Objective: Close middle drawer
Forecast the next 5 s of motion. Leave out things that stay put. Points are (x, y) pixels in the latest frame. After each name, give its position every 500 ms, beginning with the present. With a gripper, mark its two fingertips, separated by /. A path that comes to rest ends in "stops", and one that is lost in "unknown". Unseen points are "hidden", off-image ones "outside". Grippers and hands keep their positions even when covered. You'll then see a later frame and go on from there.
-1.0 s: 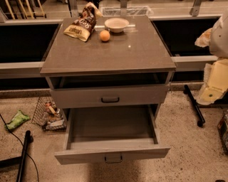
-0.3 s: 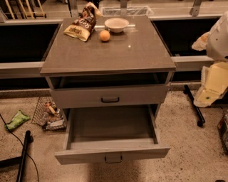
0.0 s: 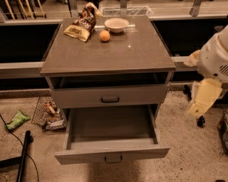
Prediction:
robot gripper: (185, 63)/(188, 115) (173, 85)/(174, 133) (167, 95)/(165, 140) (159, 107)/(159, 151) (152, 121)/(156, 164) (146, 132)/(154, 172) (142, 142)/(148, 174) (141, 154)/(144, 166) (138, 164)/(140, 166) (133, 167)/(135, 169) (131, 168)/(133, 170)

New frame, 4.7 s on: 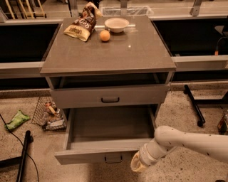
gray drawer with black handle: (112, 135) (112, 135) (112, 135) (112, 132) (112, 130) (112, 129) (112, 129) (112, 128) (112, 128) (111, 126) (111, 122)
robot gripper: (131, 168)/(133, 170) (131, 168)/(133, 170) (131, 168)/(133, 170) (130, 153)/(142, 179) (129, 150)/(142, 181) (129, 153)/(137, 177) (130, 153)/(134, 163) (131, 151)/(133, 153) (131, 149)/(133, 155) (130, 144)/(134, 158) (129, 133)/(136, 158)

